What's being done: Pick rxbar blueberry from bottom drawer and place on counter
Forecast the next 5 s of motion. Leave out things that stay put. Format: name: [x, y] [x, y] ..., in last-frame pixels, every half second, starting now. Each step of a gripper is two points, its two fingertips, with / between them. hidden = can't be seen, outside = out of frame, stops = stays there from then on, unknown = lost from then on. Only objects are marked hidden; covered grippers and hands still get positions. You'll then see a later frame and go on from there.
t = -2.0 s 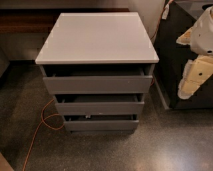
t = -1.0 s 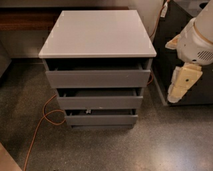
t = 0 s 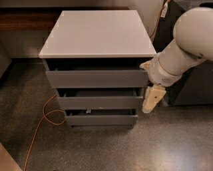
robot gripper: [140, 66]/[146, 112] [134, 74]/[138, 116] [129, 79]/[132, 119] [123, 87]/[126, 124] [121, 89]/[126, 125] [116, 95]/[119, 128] [112, 99]/[115, 131] [109, 103]/[111, 134] [109, 107]/[111, 135] [109, 107]/[111, 136] [110, 109]/[112, 136]

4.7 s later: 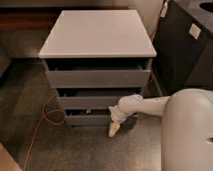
robot gripper: [109, 108]/[111, 136] [110, 109]/[113, 137] [111, 111]/[115, 137] [112, 111]/[115, 136] [113, 110]/[115, 135] [113, 110]/[115, 134] [114, 111]/[115, 134] [114, 111]/[115, 133] [114, 111]/[115, 130] [114, 111]/[115, 128] [114, 113]/[114, 126]

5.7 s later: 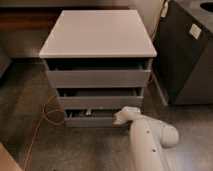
robot gripper: [114, 115]/[114, 123] [114, 115]/[114, 123] [114, 116]/[114, 124] [114, 116]/[114, 125] [114, 117]/[114, 125] [114, 118]/[114, 126] stops

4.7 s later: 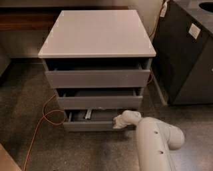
gray drawer: [101, 121] [101, 121] [101, 121] [101, 121] [101, 122] [101, 123] [101, 124] [101, 125] stops
blue and white snack bar: [88, 113] [88, 113] [88, 113] [88, 113] [88, 115] [88, 118] [88, 119] [88, 120] [88, 121] [88, 122] [88, 123]
white bowl: [103, 104] [103, 104] [103, 104] [103, 104] [104, 105] [104, 108] [104, 109] [104, 110] [104, 111] [104, 112] [104, 113]
copper soda can: [118, 105] [118, 105] [118, 105] [118, 105] [118, 107] [118, 109] [118, 110] [119, 111] [119, 112] [119, 113] [119, 114]
robot gripper: [113, 119]/[113, 128] [113, 119]/[113, 128] [113, 119]/[113, 128] [113, 118]/[113, 134] [112, 120]/[113, 136] [111, 124]/[112, 135] [111, 126]/[111, 135] [111, 127]/[111, 135] [110, 128]/[111, 138] [110, 130]/[111, 142] [110, 131]/[111, 146]

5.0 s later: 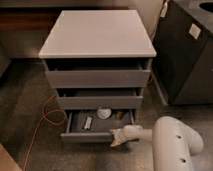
gray drawer: [101, 127] [101, 127] [101, 128] [101, 129] [101, 130] [101, 131] stops
blue and white snack bar: [88, 123] [88, 124] [88, 125] [87, 127] [87, 129] [87, 131] [87, 132] stops
white bowl: [104, 113] [104, 113] [104, 114] [104, 116] [104, 118] [104, 119] [104, 120] stops
copper soda can: [119, 114] [119, 115] [119, 115] [119, 117] [119, 119] [120, 121] [120, 122] stops
dark blue soda can: [85, 107] [85, 108] [85, 109] [85, 110] [84, 112] [84, 114] stops
robot gripper: [110, 131]/[111, 146] [109, 128]/[111, 149] [109, 126]/[112, 152] [108, 131]/[110, 150] [106, 136]/[108, 149] [105, 140]/[106, 148] [104, 141]/[105, 149] [104, 142]/[104, 150] [103, 143]/[104, 150] [100, 140]/[104, 152] [95, 130]/[105, 158]

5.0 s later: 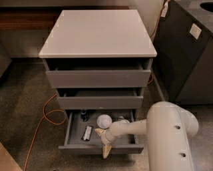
robot gripper: [95, 130]/[105, 158] [93, 126]/[105, 152] [91, 123]/[104, 146] [87, 121]/[103, 141] [85, 121]/[102, 140] [84, 121]/[102, 138] [81, 122]/[101, 137] [80, 122]/[100, 137] [78, 123]/[99, 137] [77, 124]/[97, 137] [76, 125]/[96, 137]

